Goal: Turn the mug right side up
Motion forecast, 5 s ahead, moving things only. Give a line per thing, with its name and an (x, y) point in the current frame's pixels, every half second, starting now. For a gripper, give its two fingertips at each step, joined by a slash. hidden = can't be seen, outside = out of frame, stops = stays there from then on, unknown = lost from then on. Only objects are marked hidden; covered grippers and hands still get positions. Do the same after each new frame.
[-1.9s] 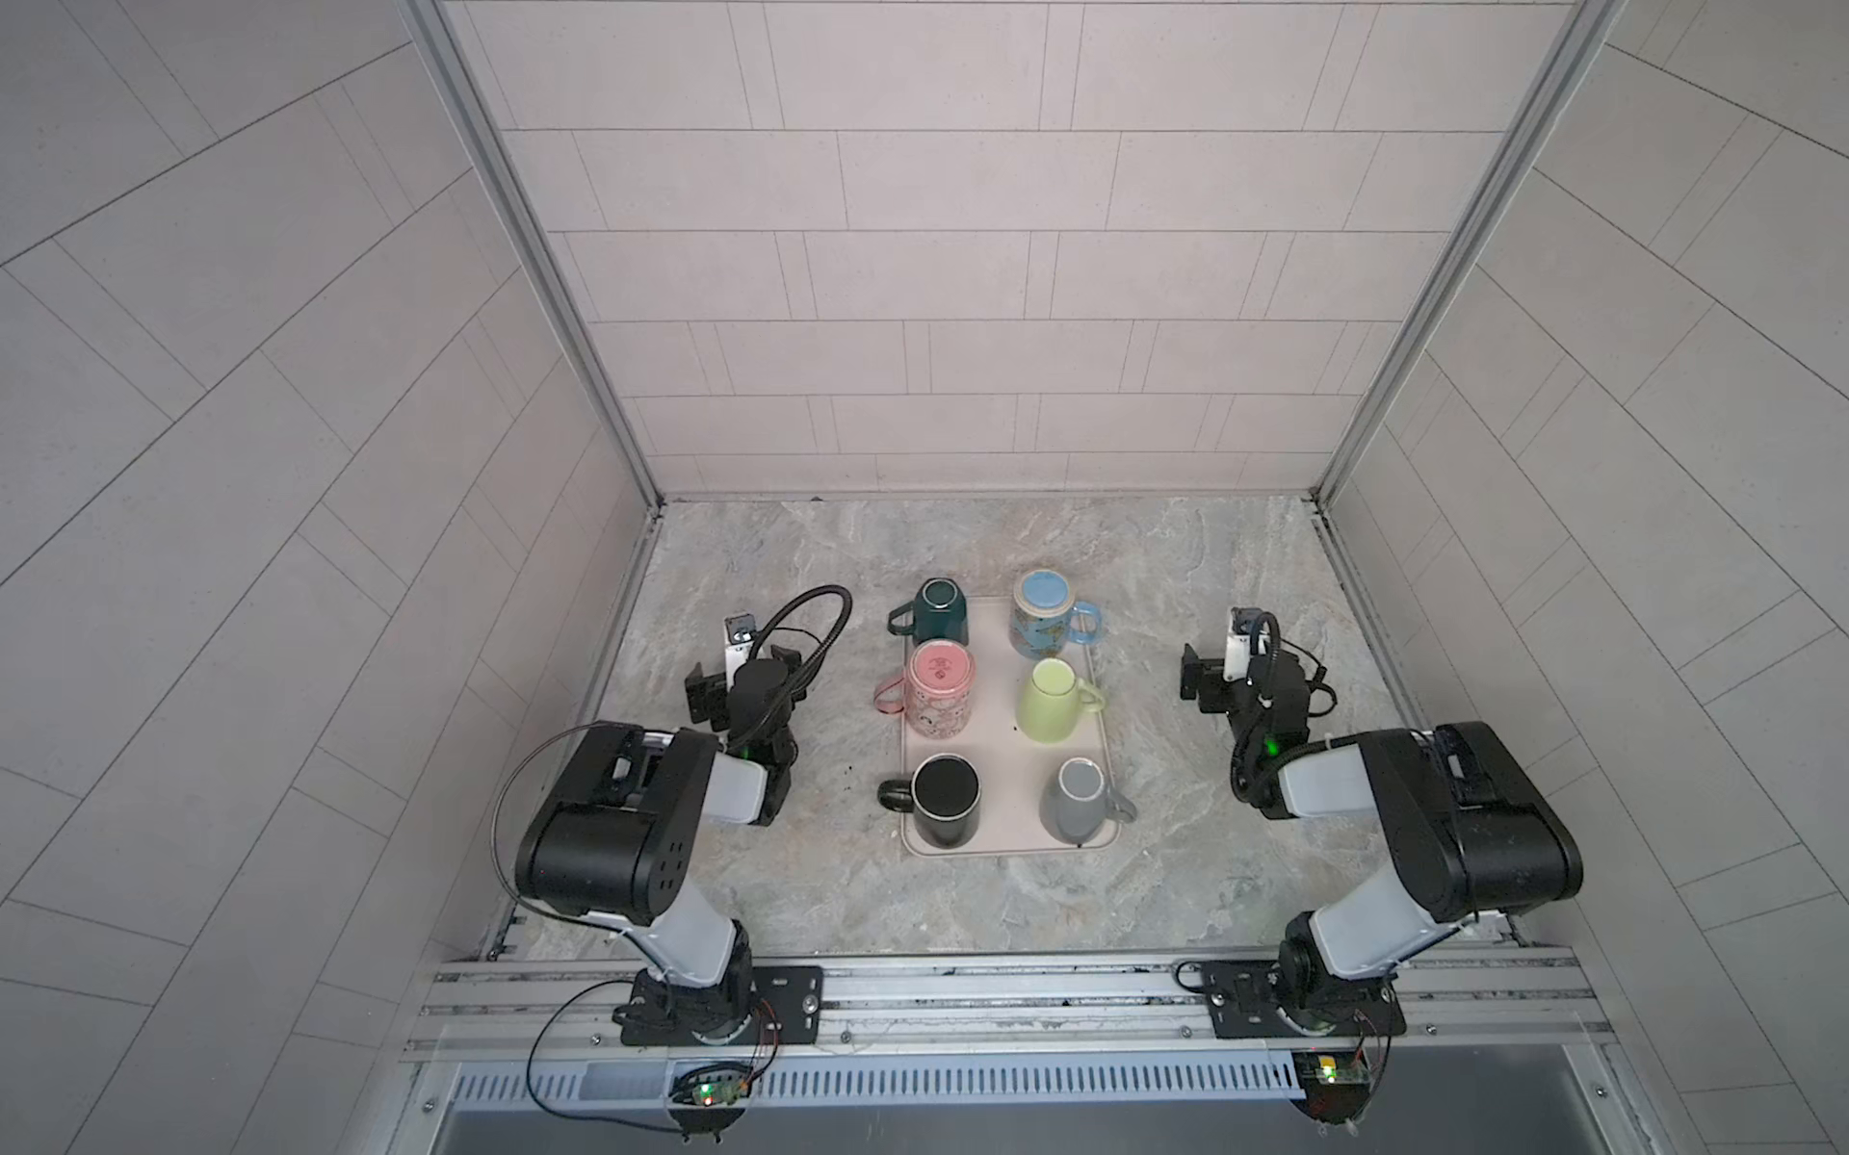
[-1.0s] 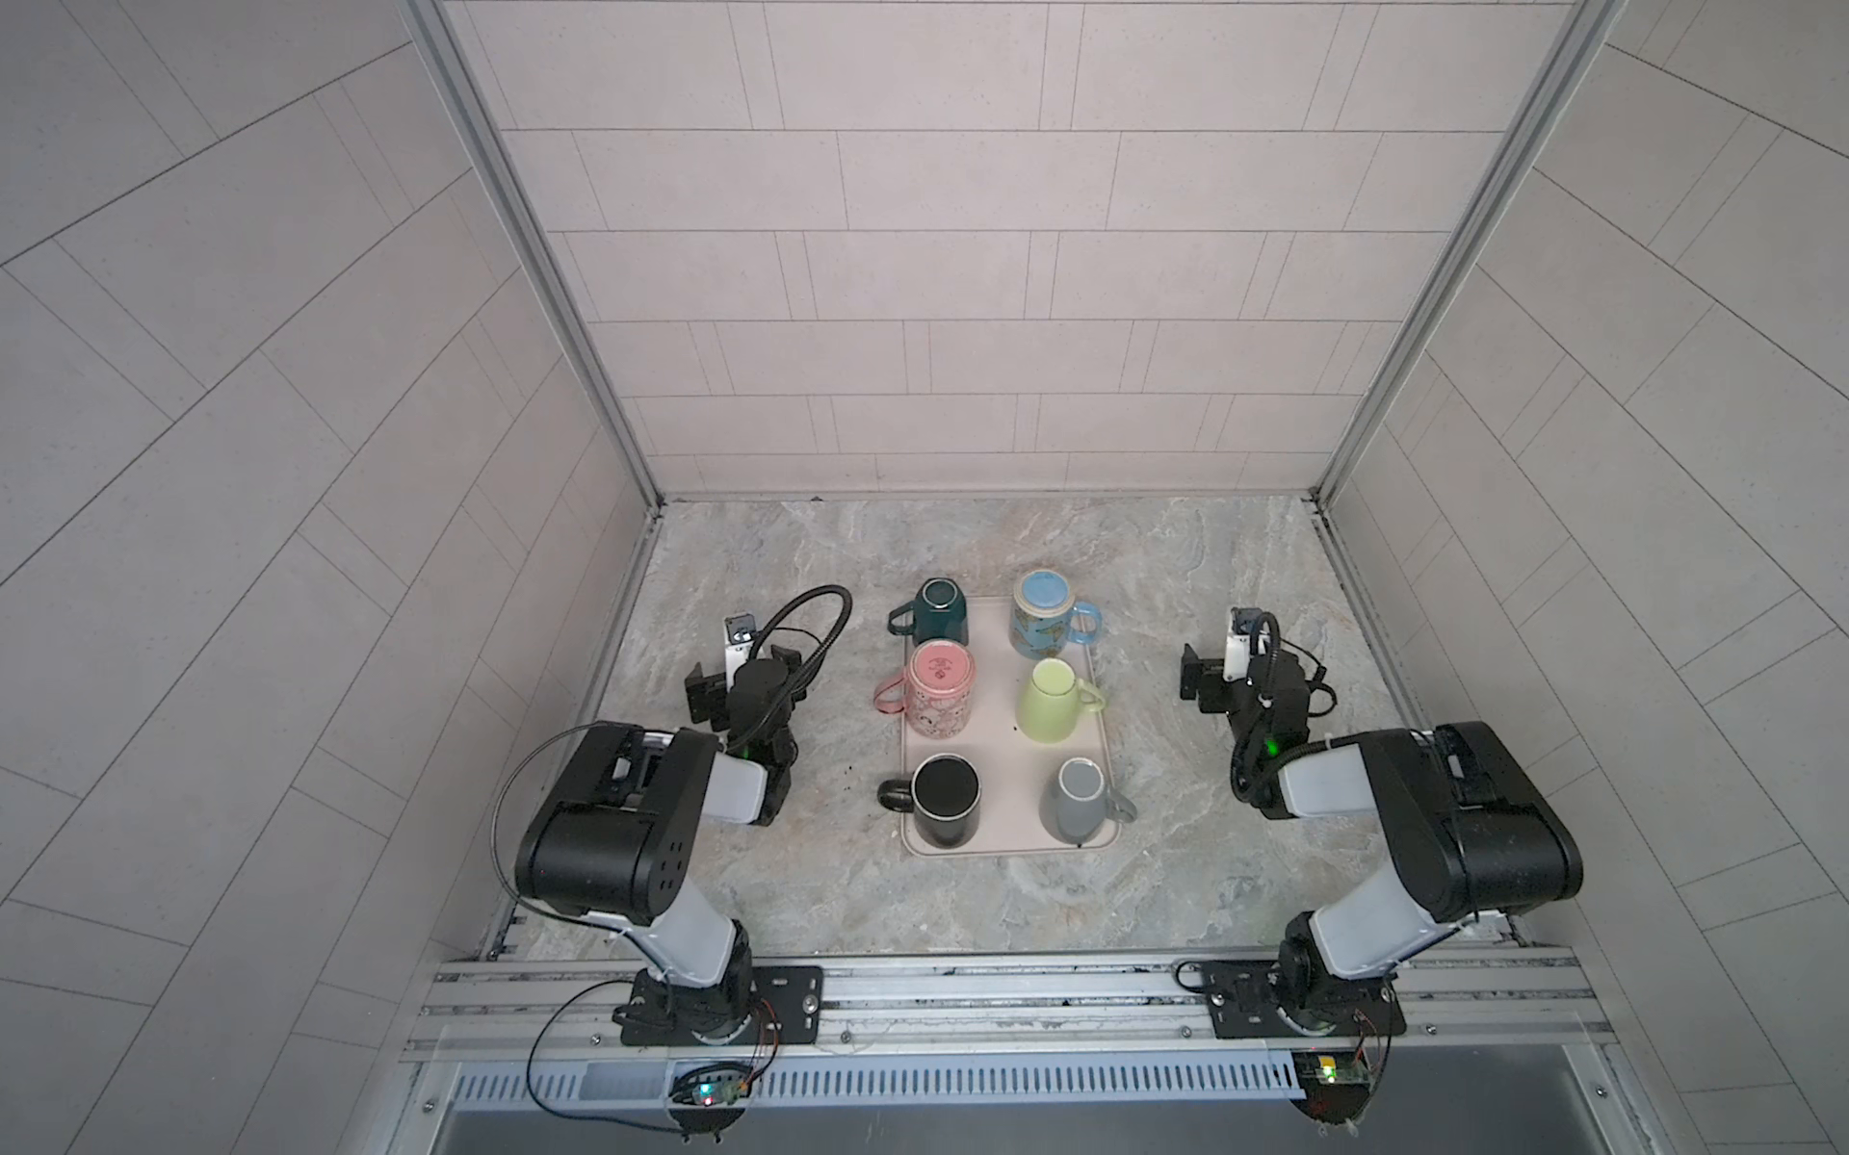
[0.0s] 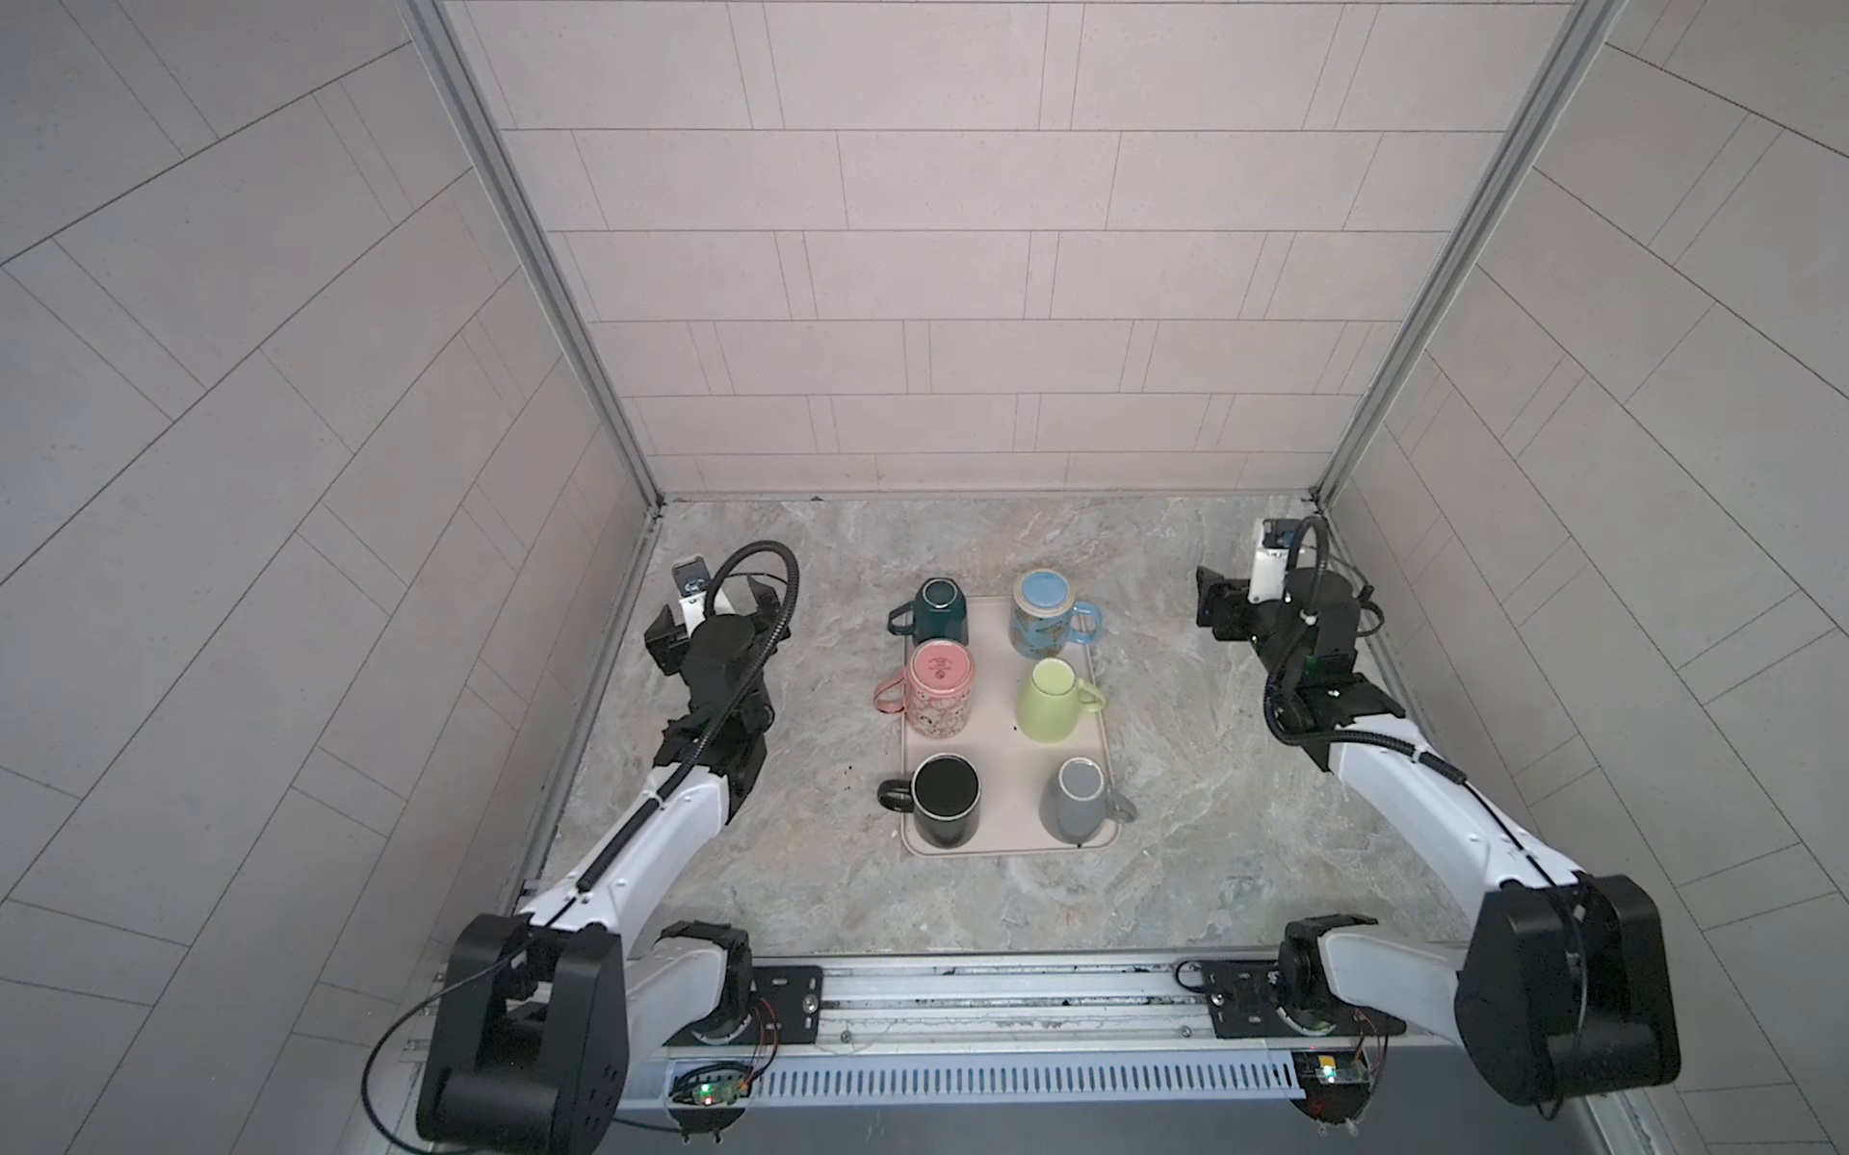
left gripper: (665, 603)/(754, 577) (711, 549)/(792, 534) (724, 552)/(793, 540) stops
right gripper: (1199, 566)/(1274, 563) (1124, 580)/(1164, 549) (1096, 612)/(1104, 573) (1080, 630)/(1071, 583) (1078, 632)/(1069, 584) (1078, 629)/(1072, 590) (1078, 627)/(1074, 597) (1078, 617)/(1075, 598) (1078, 608)/(1072, 595) (1073, 580)/(1069, 567) (1064, 547)/(1061, 532)

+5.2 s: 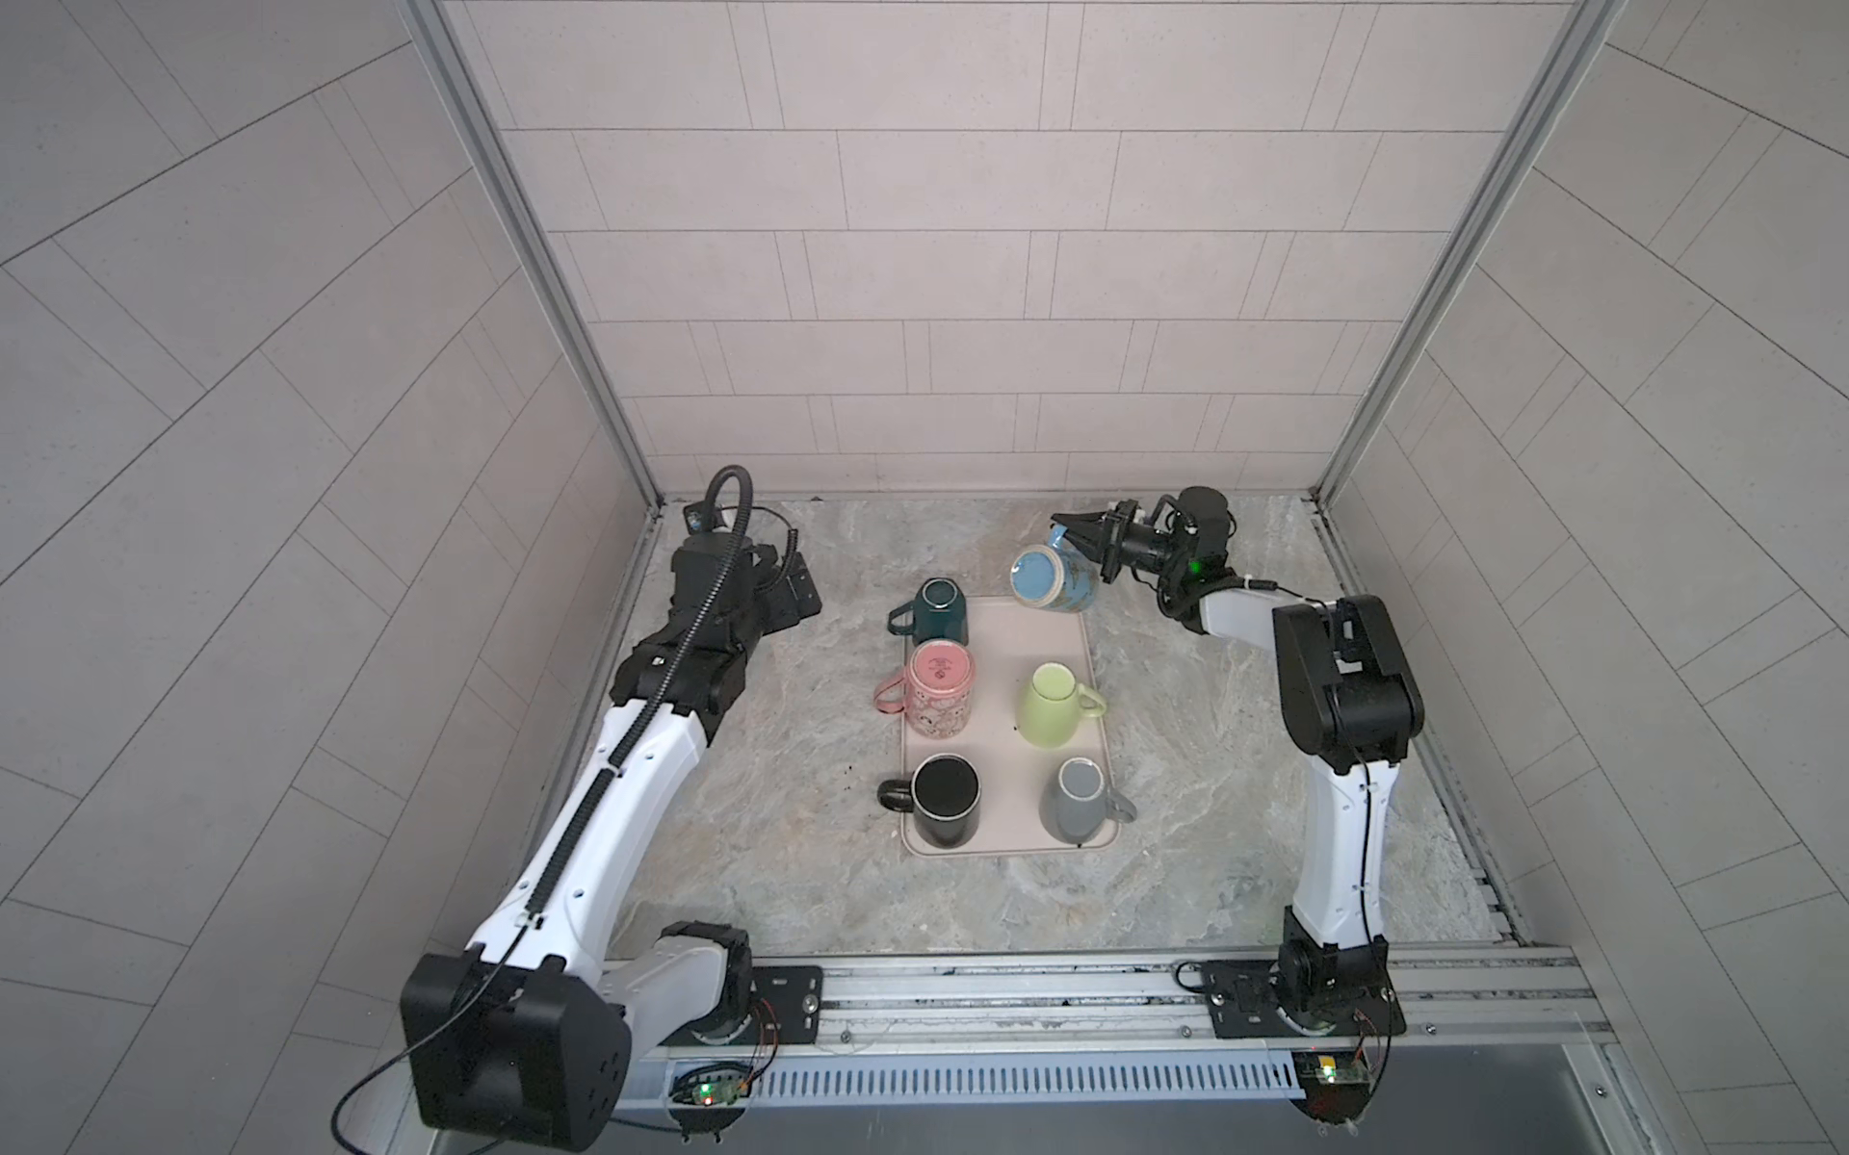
light blue mug with yellow interior: (1052, 575) (1040, 580) (1043, 560) (1018, 550) (1000, 547) (990, 545) (983, 543) (976, 543) (972, 549) (965, 563) (945, 531)
left gripper: (734, 540)/(797, 528) (783, 508)/(826, 502) (846, 462)/(878, 479) (901, 471)/(937, 490) (943, 492)/(963, 513) (972, 506)/(982, 526) (975, 510)/(980, 529) (970, 518)/(973, 532) (966, 525)/(966, 536) (956, 534)/(959, 546) (936, 517)/(942, 526)
right gripper: (1054, 531)/(1052, 517) (1020, 537)/(1014, 526) (1000, 566)/(1003, 554) (979, 580)/(982, 568) (961, 578)/(963, 567) (950, 577)/(953, 565) (947, 576)/(951, 563) (945, 581)/(951, 561) (945, 583)/(955, 550) (948, 580)/(962, 543) (971, 569)/(991, 540)

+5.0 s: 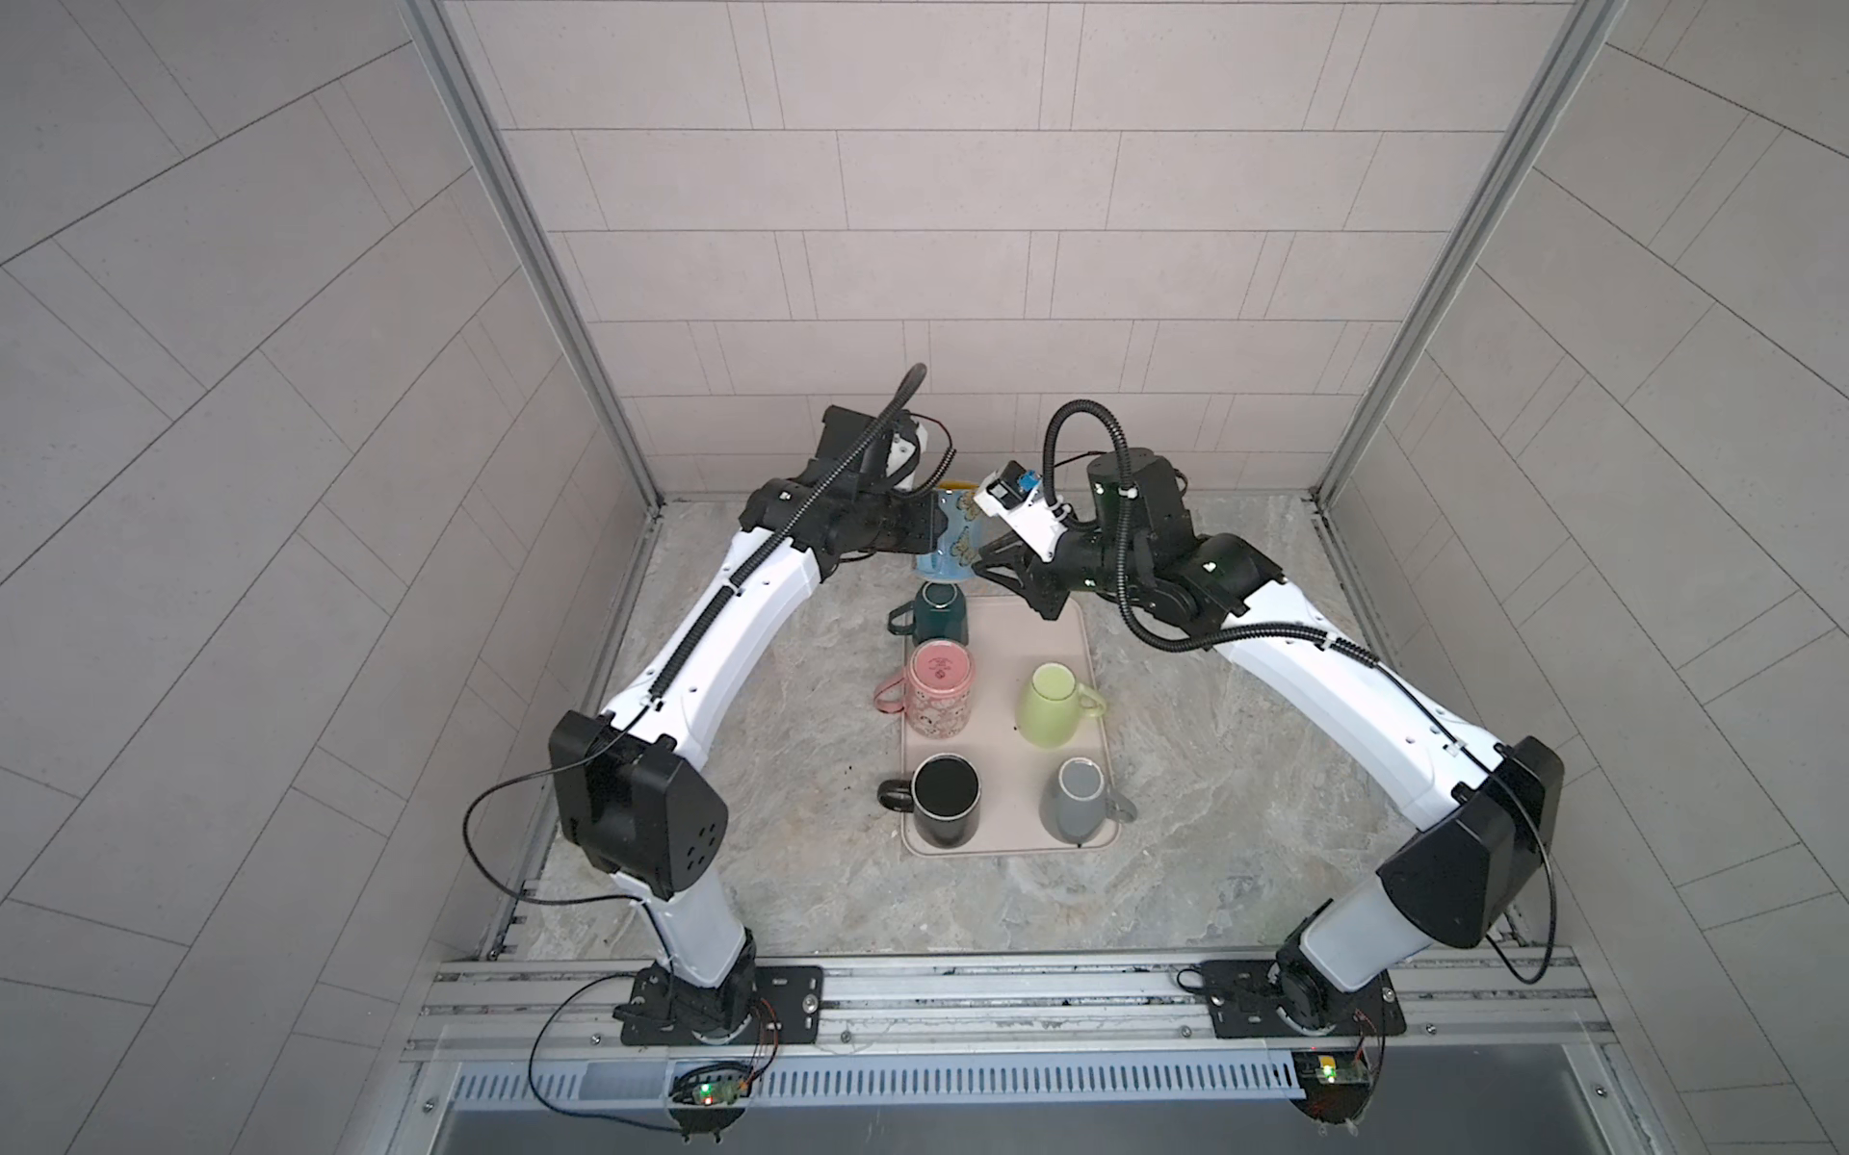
light blue mug with yellow interior: (945, 531) (844, 520) (804, 529) stops
left gripper: (936, 517)/(942, 526) (838, 505)/(846, 511) (802, 528)/(813, 531) (797, 535)/(808, 538) (793, 538)/(804, 541) (788, 540)/(801, 543) (786, 540)/(803, 543) (781, 540)/(810, 543) (770, 538)/(814, 540) (754, 540)/(800, 540) (789, 554)/(810, 568)
right gripper: (971, 569)/(991, 540) (1011, 575)/(1026, 554) (1026, 582)/(1042, 562) (1034, 588)/(1048, 568) (1034, 592)/(1046, 575) (1034, 592)/(1045, 575) (1032, 594)/(1043, 577) (1031, 595)/(1043, 577) (1031, 601)/(1043, 584) stops

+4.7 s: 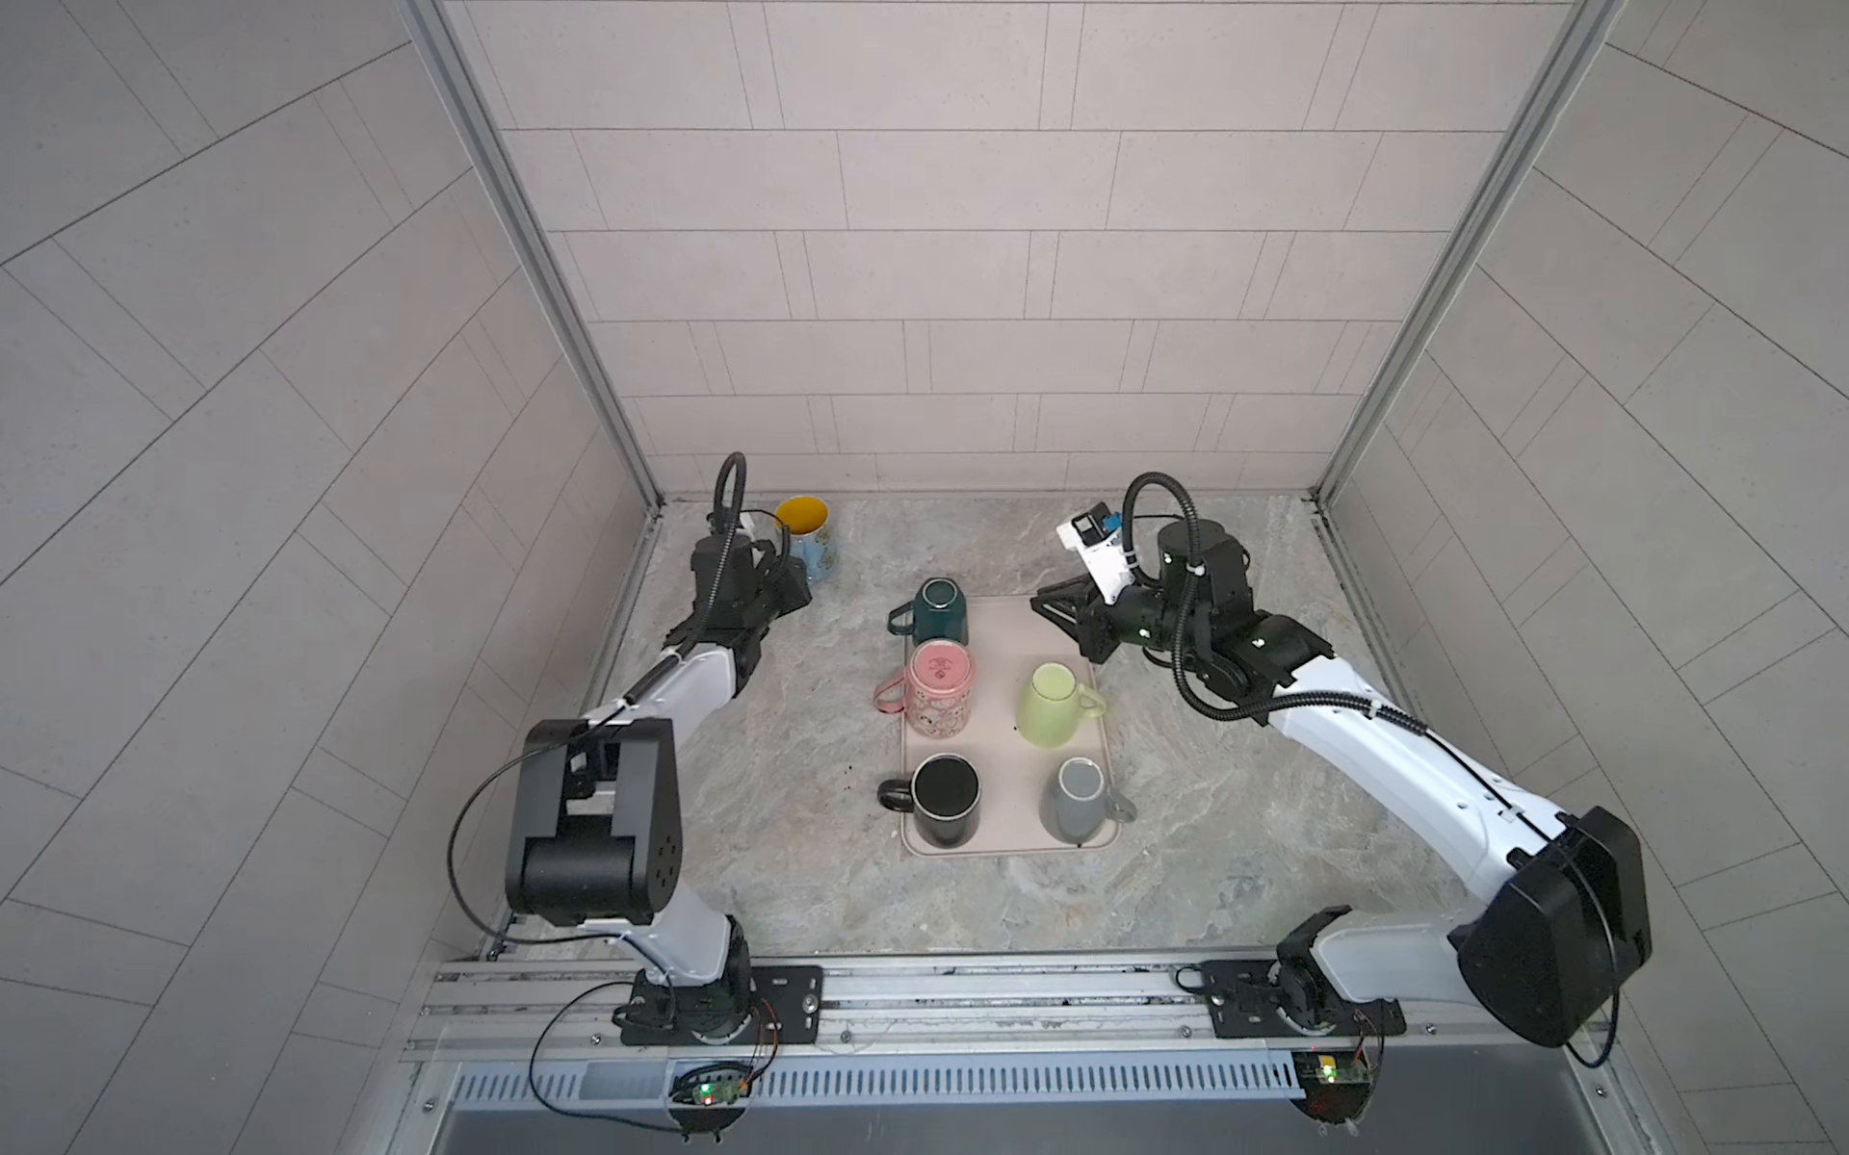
left gripper: (745, 543)/(792, 540) (828, 564)/(826, 592) (867, 579)/(857, 624) (880, 578)/(876, 624) (901, 585)/(901, 629) (909, 591)/(907, 631) (914, 595)/(911, 632) (916, 598)/(913, 632) (918, 603)/(915, 629) stops

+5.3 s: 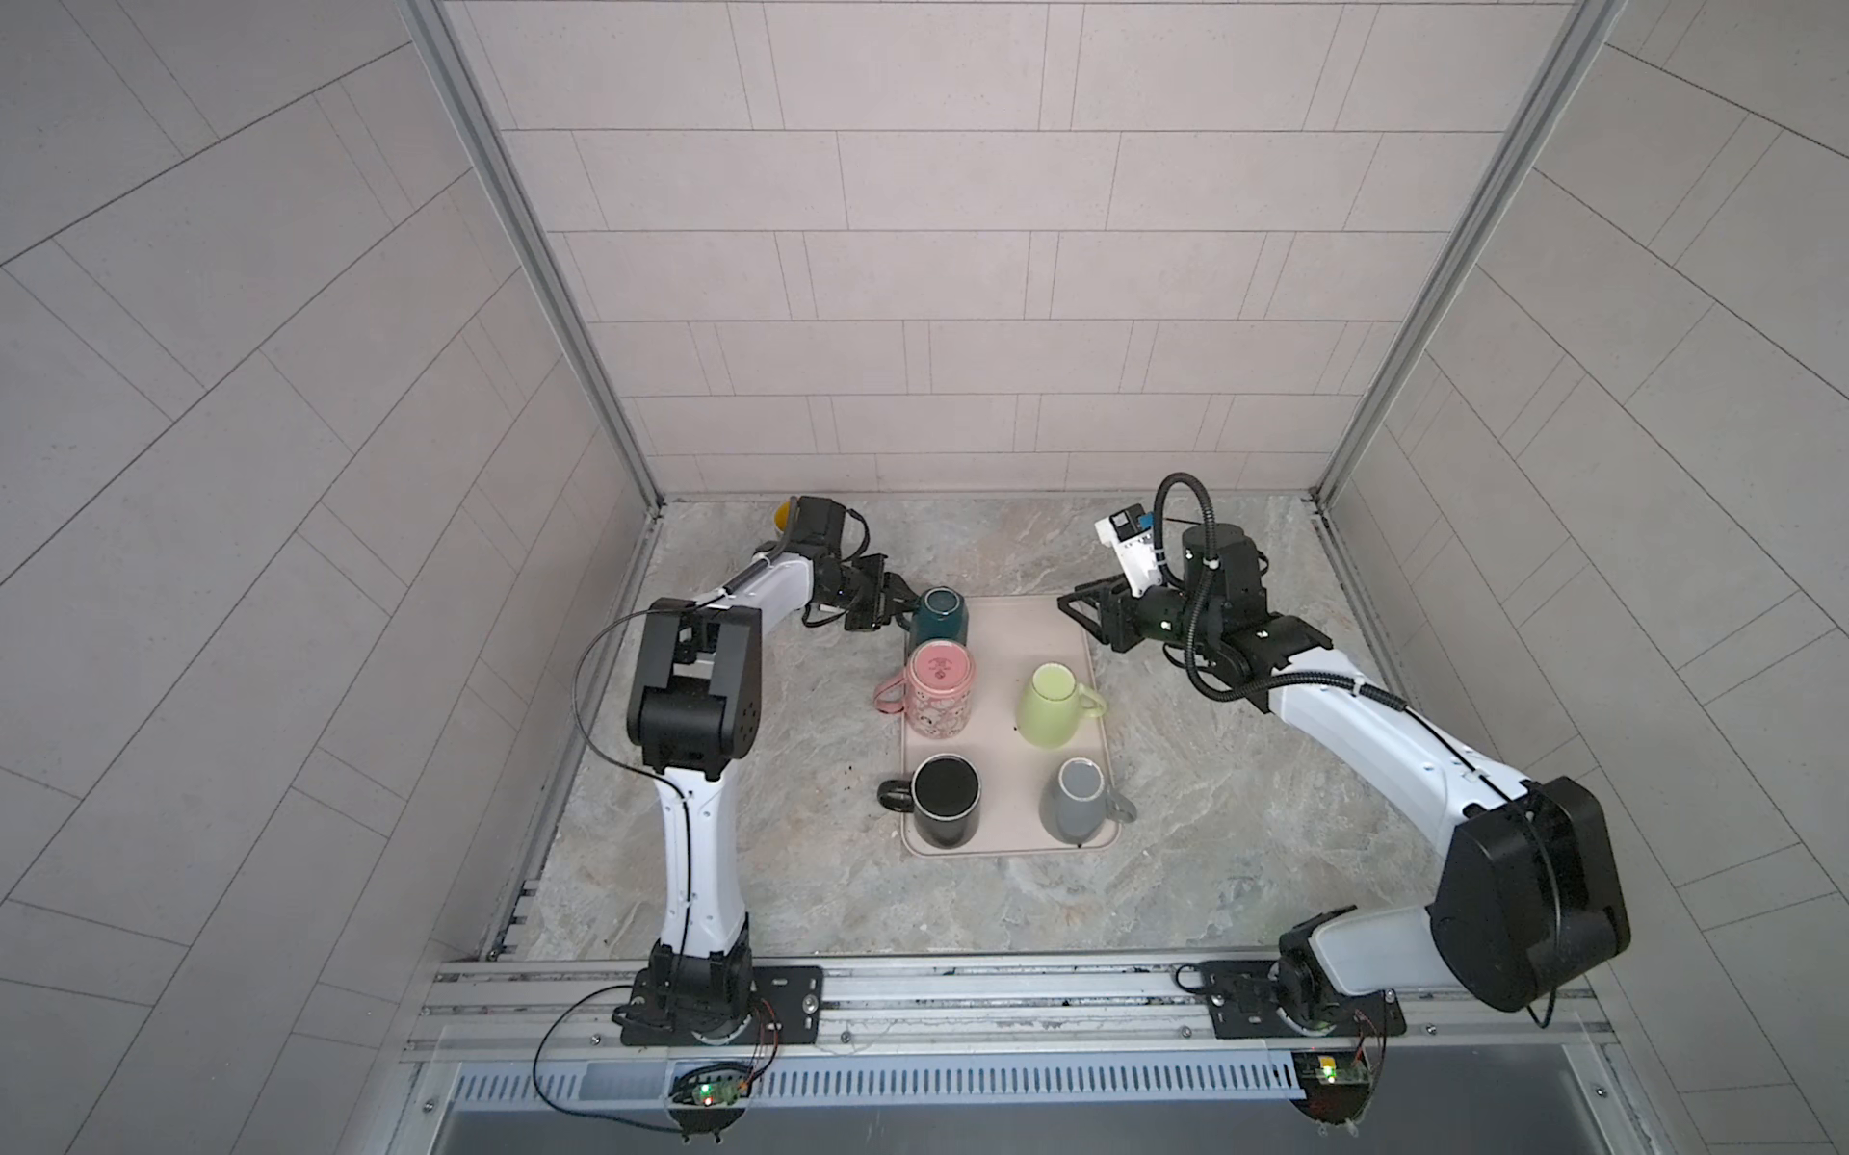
dark green mug: (936, 624) (925, 619) (927, 603) (924, 577) (924, 558) (937, 552) (957, 559) (966, 565) (980, 559) stops
left gripper: (922, 601)/(916, 612) (922, 586)/(916, 598) (925, 568)/(919, 580) (930, 538)/(924, 550) (942, 514)/(936, 525) (964, 511)/(958, 522) (989, 529)/(983, 541) (998, 554)/(989, 565) (1014, 553)/(1005, 565) stops
right gripper: (1057, 601)/(1075, 583) (1057, 601)/(1075, 583) (1057, 601)/(1075, 584) (1058, 603)/(1075, 586) (1059, 603)/(1077, 586) (1063, 588)/(1081, 572) (1063, 562)/(1083, 547) (1043, 542)/(1064, 528) (1016, 526)/(1039, 513) (994, 528)/(1017, 511) (985, 528)/(1005, 511)

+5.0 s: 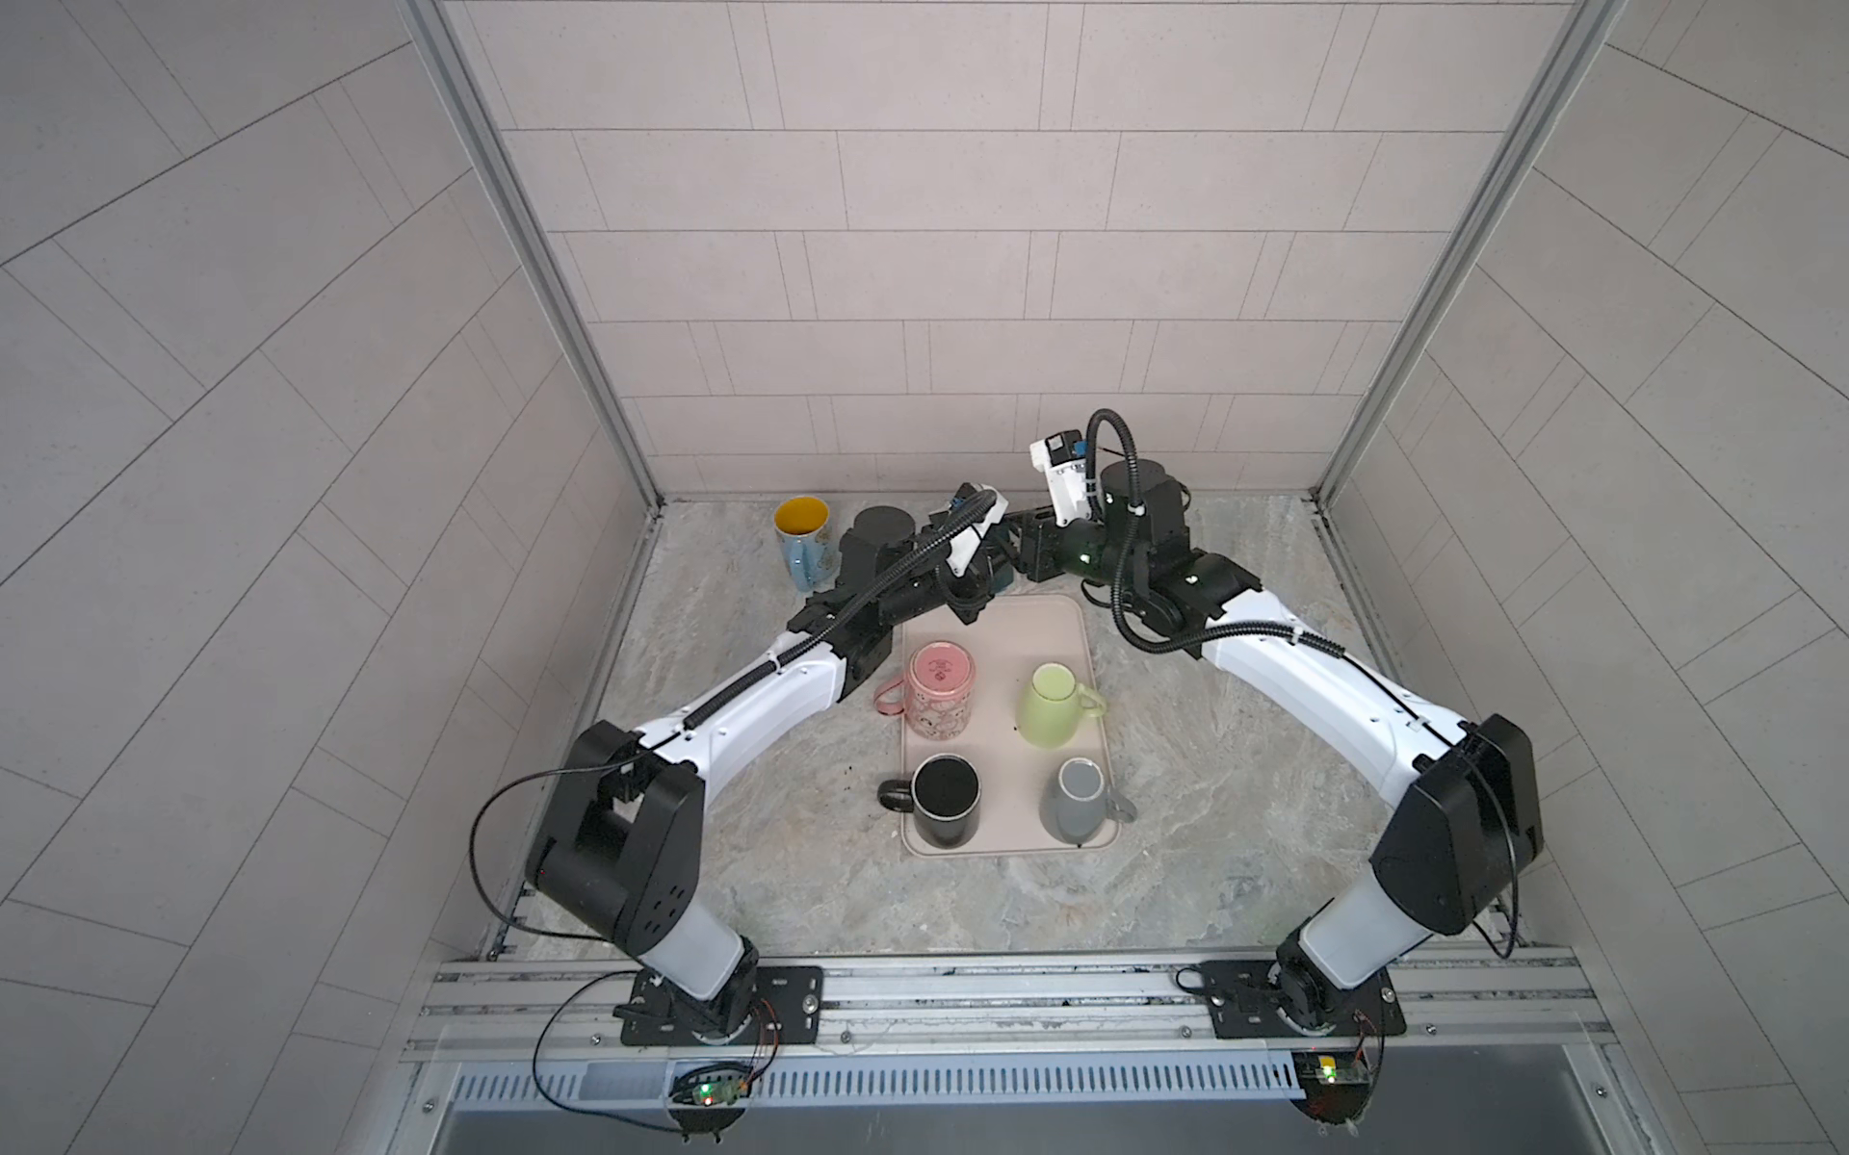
dark green mug: (985, 554) (985, 554) (985, 554) (979, 554) (975, 554) (974, 554) (998, 579) (1032, 572) (1111, 558) (1155, 548) (1176, 546)
left gripper: (1014, 563)/(1005, 575) (1014, 563)/(1005, 575) (1014, 563)/(1005, 575) (1009, 555)/(1003, 581) (1002, 543)/(1000, 590) (994, 535)/(1000, 595) (982, 531)/(996, 589) (977, 529)/(994, 589) (955, 517)/(976, 565) (917, 505)/(939, 527) (913, 505)/(939, 511)
right gripper: (985, 528)/(1005, 511) (979, 528)/(1000, 511) (976, 532)/(993, 517) (978, 536)/(988, 523) (979, 539)/(983, 527) (979, 543)/(982, 531) (1016, 563)/(1016, 551) (1052, 560)/(1052, 549) (1128, 557)/(1130, 548) (1159, 559)/(1169, 554) (1173, 563)/(1184, 560)

